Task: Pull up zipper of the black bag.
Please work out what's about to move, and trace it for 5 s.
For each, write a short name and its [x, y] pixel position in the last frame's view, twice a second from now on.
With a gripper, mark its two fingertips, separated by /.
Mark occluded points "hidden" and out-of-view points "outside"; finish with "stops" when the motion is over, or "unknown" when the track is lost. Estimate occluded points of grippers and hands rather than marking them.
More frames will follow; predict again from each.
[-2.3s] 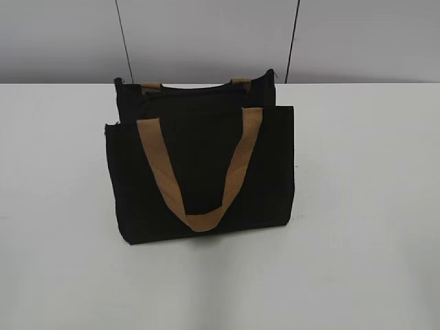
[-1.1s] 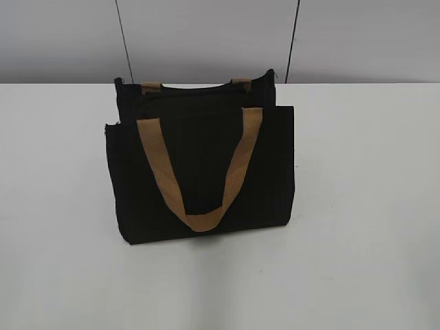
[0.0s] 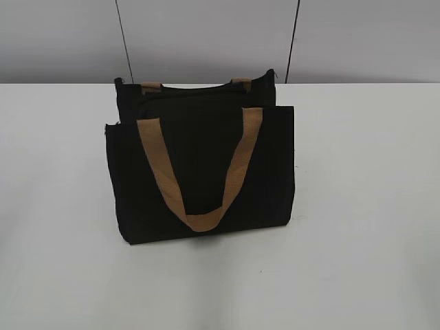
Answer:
robot's left gripper: outside outside [24, 102]/[60, 117] [84, 158]/[107, 181] [108, 154]/[126, 179] [137, 157]/[148, 174] [137, 161]/[137, 162] [99, 90]/[99, 91] [76, 61]/[77, 62] stops

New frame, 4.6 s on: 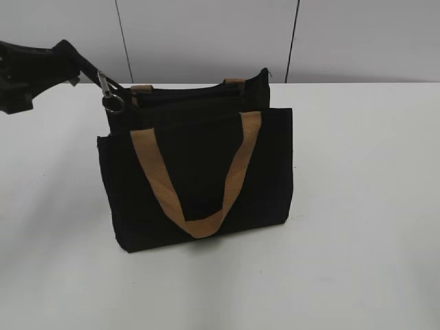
robot's right gripper: outside outside outside outside/[423, 147] outside [284, 78]/[308, 59] [143, 87]/[169, 69] [95, 124]/[121, 103] [97, 111]/[117, 96] [107, 103]/[107, 103] [108, 112]/[108, 112]

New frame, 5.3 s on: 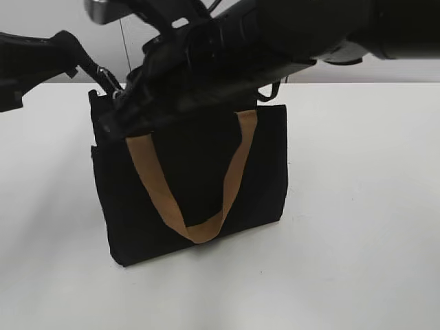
black tote bag with brown handles: [188, 167] [194, 164] [183, 165] [178, 167] [172, 168] [168, 171] [164, 176] [167, 174] [170, 171] [168, 174] [165, 176]
robot's left gripper: [71, 52]/[72, 52] [68, 48]/[69, 49] [50, 36]/[51, 36] [41, 37]/[42, 38] [41, 38]/[41, 38] [40, 37]/[41, 37] [33, 46]/[48, 52] outside outside/[10, 184] outside/[21, 154] outside/[3, 161]
robot's right gripper: [133, 102]/[133, 102] [182, 88]/[182, 88] [224, 88]/[224, 88] [250, 84]/[250, 84] [257, 83]/[257, 83] [235, 86]/[249, 84] [223, 92]/[256, 85] [226, 95]/[259, 87] [239, 104]/[271, 94] [333, 97]/[369, 99] [404, 128]/outside

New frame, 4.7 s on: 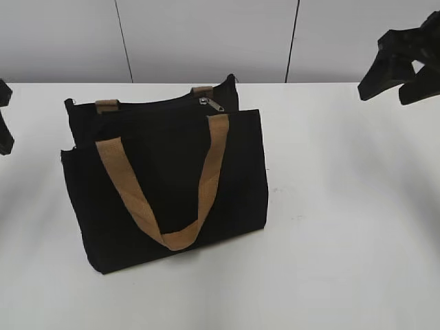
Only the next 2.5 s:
robot's left gripper: outside/[16, 147] outside outside outside stops
robot's right gripper: [365, 95]/[402, 98] [437, 143]/outside outside outside stops

